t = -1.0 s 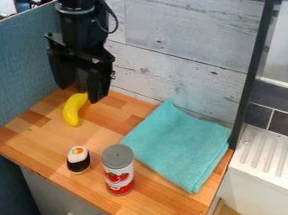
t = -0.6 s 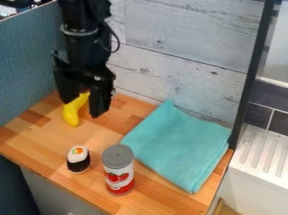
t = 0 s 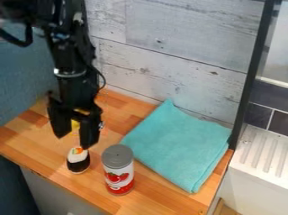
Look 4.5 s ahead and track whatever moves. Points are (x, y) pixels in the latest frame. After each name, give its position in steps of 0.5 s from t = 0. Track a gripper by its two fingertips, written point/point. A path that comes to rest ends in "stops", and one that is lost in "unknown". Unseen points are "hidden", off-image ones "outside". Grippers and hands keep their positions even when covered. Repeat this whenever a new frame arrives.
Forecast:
toy sushi roll: (78, 160) (78, 160) (75, 159) (72, 158) (69, 147) (65, 122) (54, 105) (27, 121) (30, 129) (30, 130)
black robot gripper: (60, 136)/(86, 149) (62, 149)/(86, 160) (59, 155)/(81, 165) (56, 161)/(77, 170) (54, 154)/(72, 162) (52, 130)/(68, 135) (44, 115)/(58, 118) (15, 131)/(29, 133) (17, 139)/(34, 141) (16, 141)/(40, 142)

